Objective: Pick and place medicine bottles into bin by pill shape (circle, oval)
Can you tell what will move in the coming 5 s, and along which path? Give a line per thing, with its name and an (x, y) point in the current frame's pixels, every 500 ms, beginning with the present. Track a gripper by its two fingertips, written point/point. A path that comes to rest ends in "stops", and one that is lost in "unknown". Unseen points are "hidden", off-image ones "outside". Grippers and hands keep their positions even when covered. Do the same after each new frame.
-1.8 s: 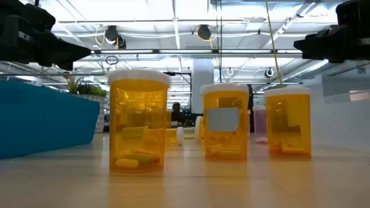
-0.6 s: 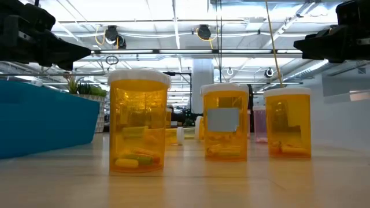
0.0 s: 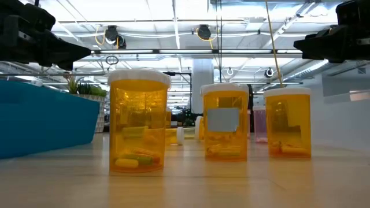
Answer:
robot's left gripper: (89, 52)/(88, 52) (89, 52)/(88, 52) (89, 52)/(88, 52) (89, 52)/(88, 52) (89, 52)/(88, 52) (89, 52)/(88, 52) (89, 52)/(88, 52) (89, 51)/(88, 49) (82, 9)/(80, 7) outside (124, 8)/(123, 6)
robot's right gripper: (298, 51)/(298, 51) (298, 51)/(298, 51) (298, 51)/(298, 51) (298, 51)/(298, 51) (298, 50)/(298, 50) (292, 16)/(292, 16) outside outside outside (251, 9)/(251, 9) (253, 25)/(253, 25)

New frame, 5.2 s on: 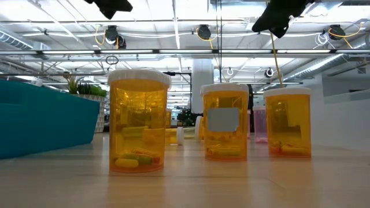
small pink pill bottle: (243, 124) (243, 124) (243, 124) (243, 124) (243, 124) (247, 118) (271, 88) hidden hidden hidden hidden
robot's right gripper: (254, 27)/(254, 27) (258, 45)/(258, 48) (243, 77)/(242, 81) (244, 98)/(243, 99) (246, 112)/(244, 112) (248, 111)/(247, 110) (263, 75)/(262, 78) (321, 45)/(319, 51) (360, 65)/(357, 68) (360, 105)/(358, 105) (354, 106)/(352, 106)

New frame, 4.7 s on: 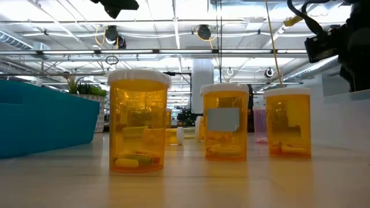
purple-pink pill bottle: (263, 124) (263, 124) (263, 124) (263, 124) (263, 124) (263, 124) (264, 120) (265, 108) (266, 97) (293, 57) (344, 14)
robot's left gripper: (138, 7)/(137, 6) (138, 7)/(137, 5) (138, 7)/(137, 5) (145, 14)/(144, 12) (154, 38)/(153, 37) (152, 36)/(151, 35) (152, 36)/(152, 34) (153, 35)/(152, 34) (152, 36)/(151, 35) (149, 40)/(148, 39) (149, 40)/(148, 38)
robot's right gripper: (358, 107)/(356, 107) (353, 103)/(350, 104) (336, 70)/(334, 77) (288, 46)/(285, 56) (260, 70)/(256, 75) (258, 99)/(253, 100) (261, 105)/(255, 106) (260, 113)/(256, 113) (257, 99)/(254, 101) (286, 43)/(280, 51) (354, 2)/(338, 18)

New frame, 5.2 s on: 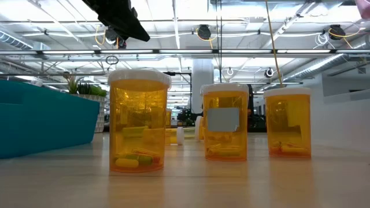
robot's left gripper: (149, 40)/(148, 38) (151, 37)/(150, 36) (158, 29)/(158, 28) (159, 30)/(158, 29) (159, 30)/(158, 29) (159, 30)/(158, 29) (159, 30)/(158, 29) (160, 28)/(160, 27) (160, 28)/(160, 27) (153, 50)/(150, 48) (156, 80)/(148, 76)
robot's right gripper: outside outside outside outside outside (350, 79)/(345, 81) (364, 95)/(356, 96) outside/(365, 105) outside/(361, 93) (330, 26)/(319, 41) (291, 15)/(285, 28)

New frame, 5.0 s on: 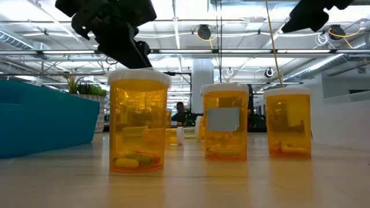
orange pill bottle with white cap: (165, 136) (165, 136) (165, 136) (165, 136) (165, 136) (167, 136) (168, 135) (168, 135) (170, 124) (172, 91) (172, 46)
robot's left gripper: (156, 80)/(148, 76) (160, 107)/(152, 107) (154, 125)/(145, 129) (154, 140)/(146, 146) (153, 141)/(149, 144) (163, 100)/(159, 101) (156, 103)/(154, 103) (159, 137)/(155, 143) (160, 138)/(158, 141) (169, 89)/(167, 89) (166, 51)/(163, 48)
robot's right gripper: (291, 15)/(285, 28) (291, 19)/(284, 31) (291, 18)/(283, 30) (290, 16)/(282, 28) (290, 16)/(282, 28) (270, 14)/(266, 22) (236, 21)/(234, 24) (238, 17)/(235, 22) (238, 17)/(235, 22) (228, 25)/(223, 26) (200, 24)/(195, 21)

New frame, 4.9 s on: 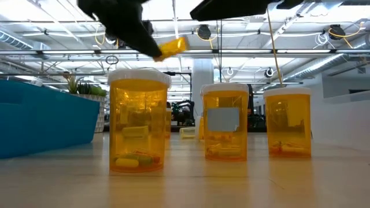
orange pill bottle with white cap: (171, 49) (174, 37) (176, 28) (178, 21) (210, 17) (298, 31) (361, 49) hidden hidden hidden hidden
robot's left gripper: (166, 56)/(163, 53) (167, 46)/(163, 42) (169, 42)/(165, 37) (167, 36)/(159, 29) (159, 35)/(142, 22) (154, 36)/(140, 24) (156, 39)/(145, 28) (157, 37)/(146, 27) (157, 38)/(147, 27) (160, 44)/(154, 36) (145, 73)/(142, 75)
robot's right gripper: (203, 24)/(198, 22) (197, 27)/(192, 22) (193, 27)/(190, 25) (195, 22)/(192, 22) (215, 13)/(210, 16) (312, 15)/(300, 29) (367, 44)/(356, 54) (348, 92)/(343, 96) (348, 107)/(342, 110) (350, 94)/(340, 102) (339, 47)/(331, 64)

